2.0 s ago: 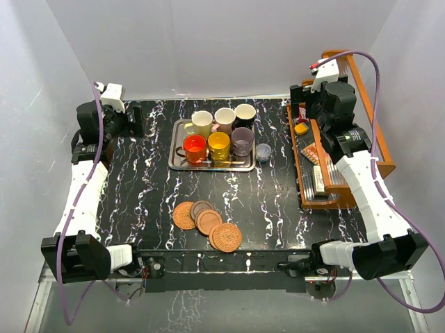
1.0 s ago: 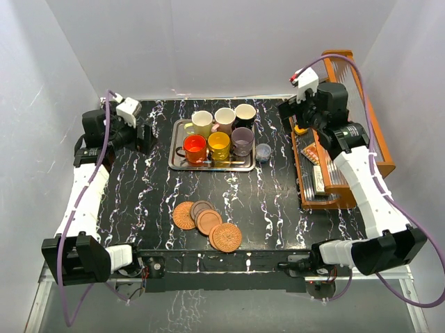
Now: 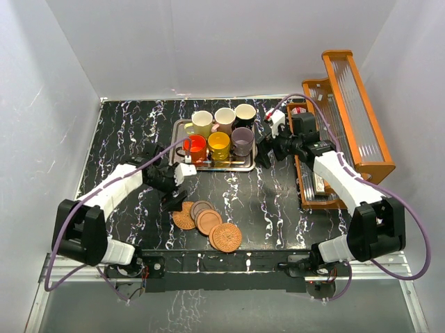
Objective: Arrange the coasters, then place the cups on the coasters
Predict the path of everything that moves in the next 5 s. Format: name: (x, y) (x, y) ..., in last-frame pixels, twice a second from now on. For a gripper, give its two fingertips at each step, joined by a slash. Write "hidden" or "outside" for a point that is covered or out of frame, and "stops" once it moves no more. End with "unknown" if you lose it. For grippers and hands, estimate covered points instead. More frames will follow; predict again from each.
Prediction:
woven rattan coaster: (186, 215) (186, 215) (177, 208) (161, 200) stops
woven rattan coaster: (227, 237) (227, 237) (227, 237) (227, 237) (227, 237) (227, 237) (227, 238) (227, 239) (229, 229) (228, 214) (225, 202)
light wooden coaster: (222, 237) (222, 237) (222, 237) (222, 237) (222, 237) (222, 237) (222, 237) (222, 235) (220, 228) (211, 221) (213, 223)
robot's left gripper: (177, 190)/(182, 210) (179, 193)/(183, 214) (166, 188)/(172, 207) (149, 180)/(157, 200) (194, 171)/(197, 193) (230, 207)/(225, 225) (232, 224)/(229, 232) (232, 228)/(232, 231) (234, 215)/(233, 218) (231, 204)/(231, 206) (228, 194)/(228, 196)
robot's right gripper: (255, 159)/(271, 145) (260, 158)/(277, 144) (261, 157)/(278, 144) (261, 157)/(278, 143) (263, 156)/(281, 143) (270, 153)/(289, 142) stops

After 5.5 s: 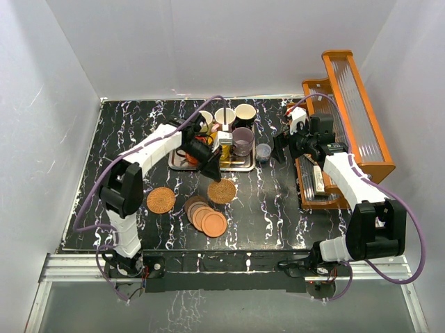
woven rattan coaster: (161, 200) (161, 200) (161, 200) (161, 200) (161, 200) (159, 200) (154, 201) stops
woven rattan coaster: (222, 191) (190, 190) (180, 191) (184, 195) (186, 199) (188, 201) (188, 201) (188, 201) (186, 202) (178, 204) (178, 204)
dark wooden coaster: (196, 207) (196, 207) (198, 209) (203, 213) (207, 216) stops
dark wooden coaster: (200, 213) (200, 213) (201, 215) (206, 219) (210, 222) stops
light wooden coaster: (205, 219) (205, 219) (207, 220) (211, 225) (216, 230) (219, 234) stops
light wooden coaster: (214, 224) (214, 224) (216, 226) (221, 233) (227, 242) (230, 247) stops
robot's left gripper: (220, 180)/(220, 181) (182, 177)/(183, 177) (176, 179)/(177, 180) (186, 188)/(187, 188) (176, 185)/(180, 190) (165, 190)/(171, 198) (154, 190)/(160, 199) (183, 183)/(188, 194) (184, 192)/(187, 204) (177, 194)/(180, 206) (199, 192)/(201, 206)

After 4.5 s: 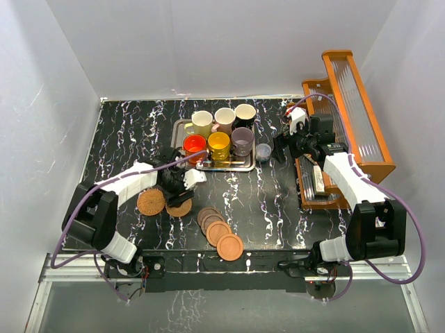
dark wooden coaster: (209, 218) (209, 218) (209, 218) (209, 219) (209, 218) (207, 213) (204, 206) stops
dark wooden coaster: (213, 224) (213, 224) (213, 224) (220, 229) (225, 230) (225, 230) (225, 230) (225, 230) (226, 229) (226, 224) (227, 218)
light wooden coaster: (219, 234) (219, 234) (219, 234) (224, 238) stops
light wooden coaster: (230, 247) (230, 247) (230, 247) (234, 253) stops
robot's left gripper: (176, 194)/(180, 206) (199, 192)/(200, 206) (204, 201)/(203, 217) (214, 205)/(212, 221) (214, 200)/(213, 216) (206, 185)/(207, 202) (202, 179)/(204, 195) (208, 182)/(209, 198) (227, 204)/(224, 220) (231, 206)/(229, 222) (231, 193)/(230, 210)

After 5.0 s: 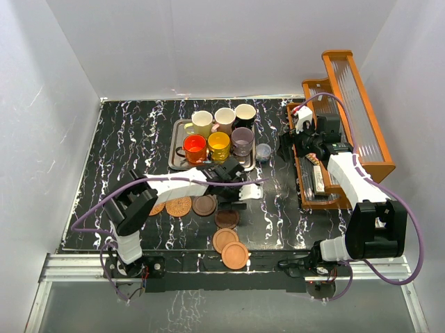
dark wooden coaster: (227, 218) (228, 210) (229, 202) stops
light wooden coaster: (225, 241) (225, 241) (225, 241) (225, 241) (225, 241) (231, 235) (241, 226) (251, 216) (254, 208) (257, 202) (256, 202)
robot's left gripper: (230, 190)/(229, 207) (227, 179)/(228, 196) (228, 174)/(230, 191) (228, 188)/(228, 205) (233, 206)/(228, 227) (239, 216)/(230, 237) (244, 208)/(238, 232) (260, 185)/(259, 209) (254, 171)/(256, 195) (253, 176)/(255, 199) (251, 179)/(252, 202)

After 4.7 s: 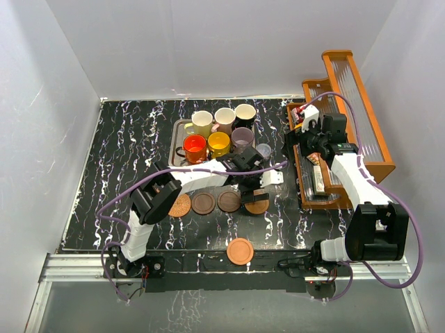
light wooden coaster: (240, 251) (240, 251) (240, 251) (240, 251) (240, 251) (240, 251) (246, 245) (260, 230) (274, 214) (278, 205) (278, 203)
robot's left gripper: (253, 178)/(254, 201) (249, 180)/(250, 203) (248, 180)/(248, 204) (247, 181)/(247, 205) (249, 191)/(246, 215) (253, 226)/(240, 248) (259, 218)/(248, 240) (274, 199)/(269, 224) (277, 179)/(278, 203) (274, 172)/(278, 194) (273, 170)/(278, 193)
robot's right gripper: (282, 150)/(302, 140) (282, 150)/(303, 140) (283, 149)/(304, 140) (284, 149)/(304, 140) (286, 149)/(306, 140) (288, 148)/(309, 139) (288, 148)/(309, 139) (288, 148)/(309, 139) (291, 144)/(313, 137) stops

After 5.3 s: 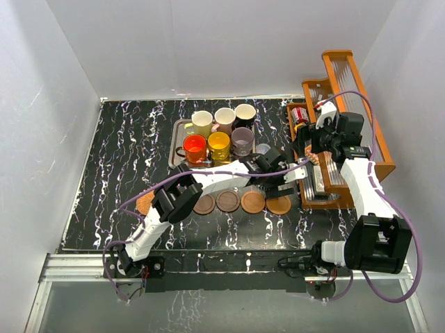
robot's left gripper: (273, 170)/(277, 193) (272, 173)/(276, 196) (271, 173)/(275, 196) (272, 171)/(276, 194) (270, 171)/(274, 193) (270, 174)/(275, 197) (260, 163)/(264, 188) (233, 133)/(244, 155) (184, 114)/(203, 129) (168, 110)/(188, 119) (168, 112)/(187, 118)
robot's right gripper: (292, 144)/(314, 136) (292, 144)/(314, 136) (292, 144)/(314, 136) (292, 144)/(314, 136) (292, 144)/(314, 136) (292, 144)/(314, 137) (294, 132)/(317, 125) (282, 126)/(305, 116) (269, 136)/(290, 123) (269, 135)/(290, 123) (273, 143)/(295, 132)

